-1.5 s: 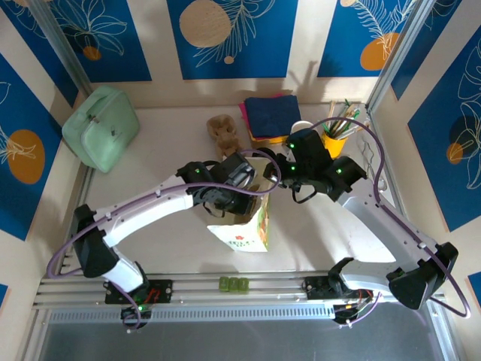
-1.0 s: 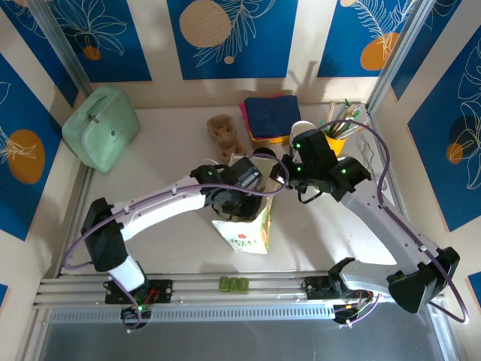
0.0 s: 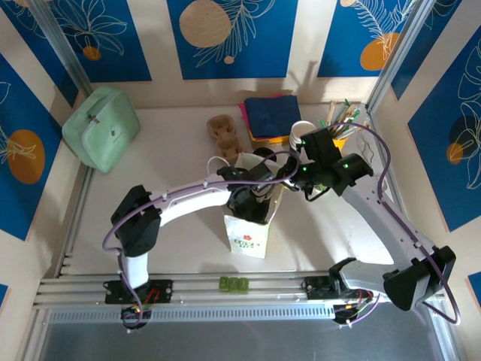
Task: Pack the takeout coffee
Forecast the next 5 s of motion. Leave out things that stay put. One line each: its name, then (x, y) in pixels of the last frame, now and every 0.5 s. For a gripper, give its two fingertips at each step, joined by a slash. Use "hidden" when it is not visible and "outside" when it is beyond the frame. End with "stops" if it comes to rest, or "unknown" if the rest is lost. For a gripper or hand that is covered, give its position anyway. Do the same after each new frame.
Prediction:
white paper bag: (254, 208) (256, 208) (258, 208) (260, 208) (262, 208) (263, 207) (265, 206) (265, 205) (266, 203) (266, 201) (263, 200)
robot's left gripper: (260, 224)/(261, 224) (262, 225)/(262, 225) (260, 225)/(261, 225) (261, 225)/(261, 225) (265, 233)/(265, 233) (266, 234)/(266, 234) (268, 234)/(268, 234) (269, 234)/(269, 234) (271, 232)/(271, 232) (273, 231)/(273, 232) (265, 228)/(265, 228)
robot's right gripper: (278, 181)/(278, 181) (281, 181)/(282, 181) (284, 182)/(285, 182) (291, 184)/(292, 184) (293, 182)/(293, 182) (295, 183)/(296, 183) (296, 183)/(296, 183) (295, 182)/(295, 183) (294, 180)/(294, 181) (294, 180)/(295, 180) (291, 177)/(291, 178)

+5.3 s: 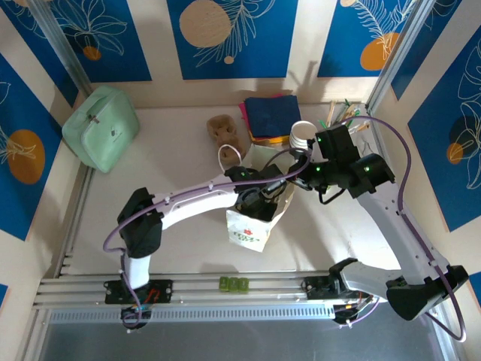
white paper bag: (260, 199) (257, 199) (256, 200) (256, 204) (251, 209) (248, 205) (245, 201) (243, 196) (248, 184) stops
brown pulp cup carrier: hidden hidden (257, 211) (256, 209) (245, 208) (244, 208) (243, 208) (243, 205) (246, 199) stops
robot's left gripper: (266, 223)/(266, 223) (262, 218)/(263, 218) (261, 198)/(261, 198) (228, 180)/(228, 180) (162, 179)/(165, 178) (160, 180)/(163, 179) (165, 180)/(168, 180) (166, 183)/(170, 182) (164, 183)/(167, 182) (161, 184)/(167, 183) (152, 187)/(174, 184)
robot's right gripper: (289, 178)/(290, 178) (289, 178)/(289, 178) (285, 177)/(285, 177) (275, 176)/(275, 176) (265, 183)/(265, 183) (263, 187)/(263, 187) (256, 168)/(256, 168) (259, 164)/(259, 164) (261, 155)/(265, 158) (282, 140)/(296, 148) (314, 157)/(342, 164)

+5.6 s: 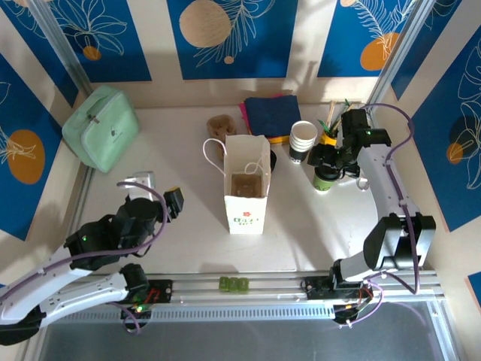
green coffee cup with black lid: (325, 176) (325, 176) (325, 176) (325, 176) (325, 176) (325, 176) (325, 176) (325, 177) (322, 180) (308, 177) (295, 160)
robot's right gripper: (315, 164)/(343, 172) (319, 163)/(344, 168) (320, 166)/(343, 170) (319, 169)/(342, 173) (320, 170)/(342, 173) (320, 169)/(341, 173) (319, 171)/(341, 173) (320, 171)/(340, 173) (316, 173)/(335, 175) (304, 171)/(323, 171) (293, 158)/(314, 156)

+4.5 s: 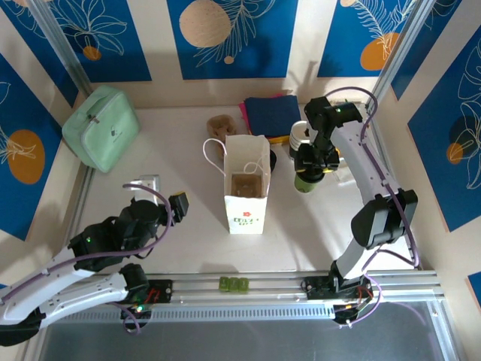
green coffee cup with black lid: (308, 177) (295, 160) (280, 148) (260, 160) (253, 171) (254, 182) (257, 187) (259, 188) hidden hidden hidden
robot's left gripper: (158, 193)/(182, 193) (157, 193)/(181, 193) (157, 194)/(181, 193) (167, 195)/(191, 197) (198, 200)/(219, 206) (223, 205)/(238, 213) (231, 209)/(246, 219) (221, 206)/(237, 216) (216, 205)/(232, 215) stops
robot's right gripper: (304, 171)/(323, 171) (293, 158)/(314, 155) (282, 142)/(304, 139) (262, 155)/(283, 149) (243, 175)/(262, 169) (247, 181)/(266, 175) (253, 185)/(272, 179) (252, 190)/(270, 184) (251, 192)/(268, 186) (246, 186)/(264, 179) (253, 196)/(269, 188)

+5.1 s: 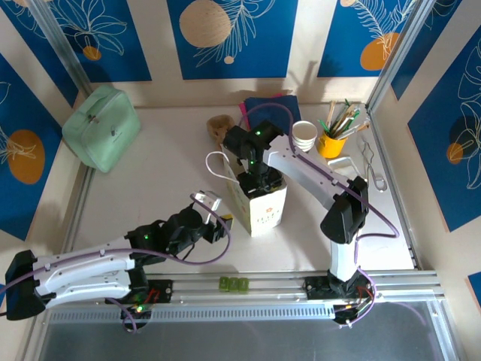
robot's right gripper: (253, 198)/(269, 190) (252, 202)/(269, 195) (254, 204)/(270, 196) (254, 204)/(271, 197) (255, 205)/(271, 197) (257, 209)/(274, 202) (257, 209)/(274, 202) (257, 209)/(274, 202) (257, 209)/(274, 202) stops

